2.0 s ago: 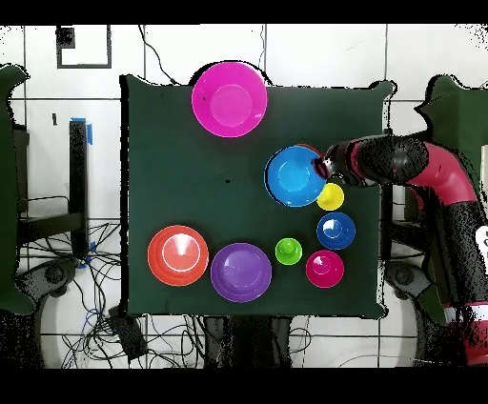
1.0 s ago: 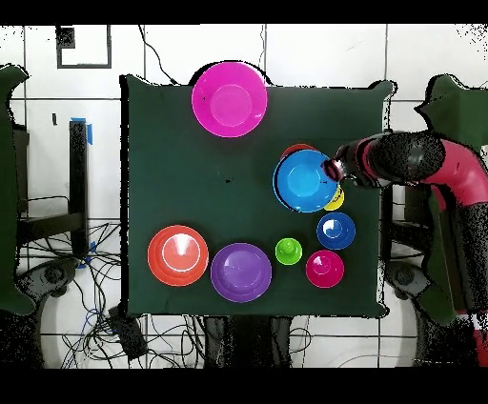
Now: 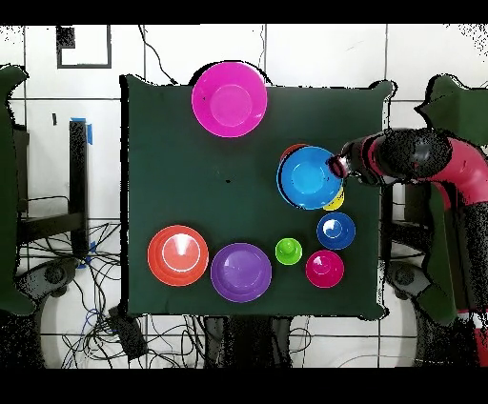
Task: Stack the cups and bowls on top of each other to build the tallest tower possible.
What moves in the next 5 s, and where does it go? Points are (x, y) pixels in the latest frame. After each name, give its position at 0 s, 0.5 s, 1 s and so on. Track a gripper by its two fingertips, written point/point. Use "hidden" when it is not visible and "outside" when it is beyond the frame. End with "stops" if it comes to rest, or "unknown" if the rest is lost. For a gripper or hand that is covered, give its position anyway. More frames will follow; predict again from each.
light blue bowl: (311, 178) (304, 180) (300, 181) (303, 175) (308, 166) (311, 162) (311, 162) (311, 162) (309, 163) (302, 168) (294, 172)
gripper: (325, 160)/(325, 160) (319, 163)/(319, 163) (313, 165)/(313, 165) (318, 158)/(318, 158) (326, 147)/(326, 147) (324, 144)/(324, 144) (323, 144)/(323, 144) (323, 144)/(323, 144) (322, 144)/(322, 144) (311, 152)/(311, 152) (303, 153)/(304, 152)

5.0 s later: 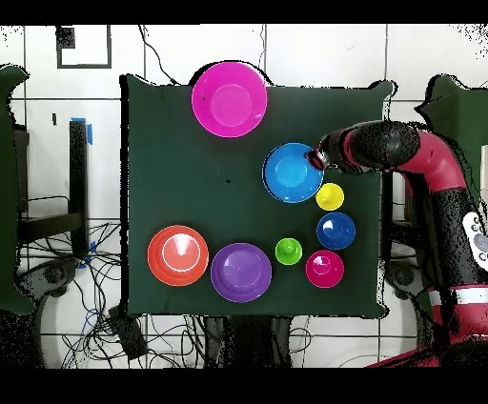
light blue bowl: (294, 172) (300, 171) (305, 166) stops
gripper: (303, 153)/(304, 152) (300, 155)/(310, 146) (306, 151)/(317, 142) (309, 149)/(320, 140) (313, 148)/(325, 139) (316, 146)/(328, 137) (318, 145)/(330, 135) (311, 138)/(324, 127) (283, 125)/(296, 112) (256, 121)/(269, 108) (235, 115)/(250, 103)

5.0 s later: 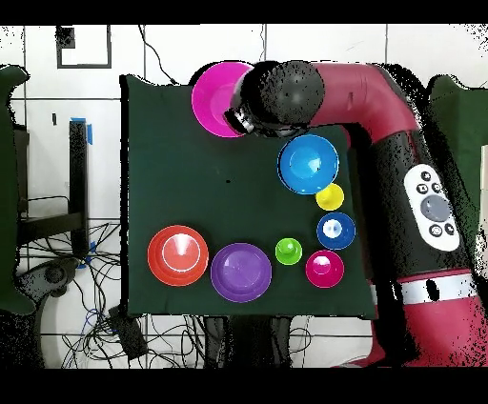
gripper: (236, 115)/(250, 103) (236, 114)/(251, 103) (240, 103)/(257, 94) (241, 87)/(259, 80) (237, 78)/(256, 71) (226, 82)/(244, 77) (222, 86)/(239, 81) (227, 96)/(243, 91) (224, 99)/(240, 94) (209, 94)/(224, 89) (195, 88)/(210, 84)

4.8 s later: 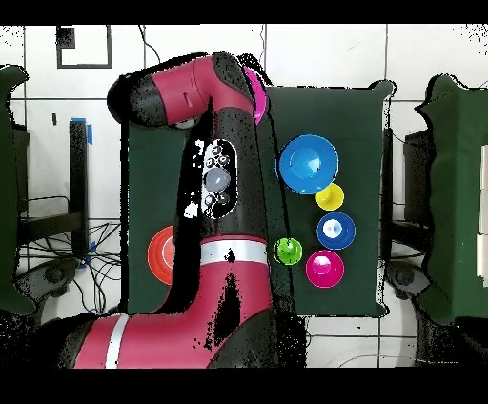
gripper: (199, 89)/(214, 84) (191, 89)/(206, 85) (194, 94)/(208, 90) (202, 96)/(215, 92) (207, 96)/(220, 92) (206, 98)/(219, 94) (199, 98)/(212, 94) (190, 98)/(203, 94) (191, 97)/(204, 93) (195, 98)/(208, 94) (196, 102)/(209, 99)

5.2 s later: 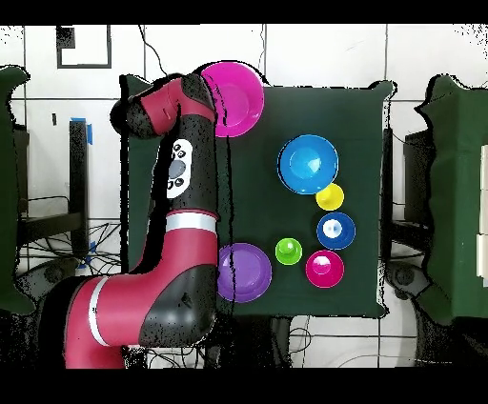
gripper: (197, 102)/(209, 99) (194, 100)/(207, 97) (190, 91)/(204, 88) (187, 84)/(201, 82) (179, 89)/(192, 86) (171, 100)/(184, 97) (178, 102)/(190, 99) (183, 93)/(191, 91) (189, 80)/(189, 80) (189, 81)/(194, 79) (185, 82)/(198, 78)

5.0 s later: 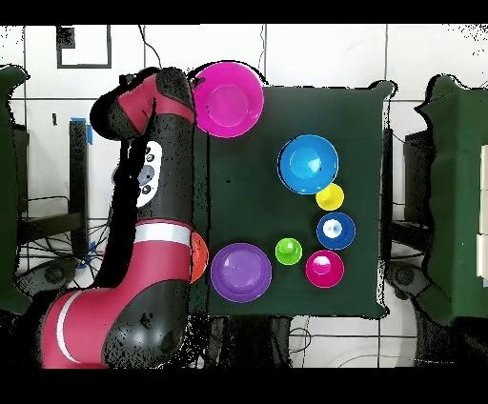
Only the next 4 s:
large magenta bowl: (226, 100) (226, 100) (226, 100) (226, 100) (227, 100) (227, 100) (225, 104) (229, 104) (238, 89)
gripper: (185, 82)/(198, 78) (184, 84)/(196, 80) (183, 84)/(196, 81) (183, 86)/(196, 82) (186, 94)/(198, 90) (188, 103)/(199, 100) (196, 100)/(196, 100) (199, 95)/(200, 95) (207, 73)/(207, 73)

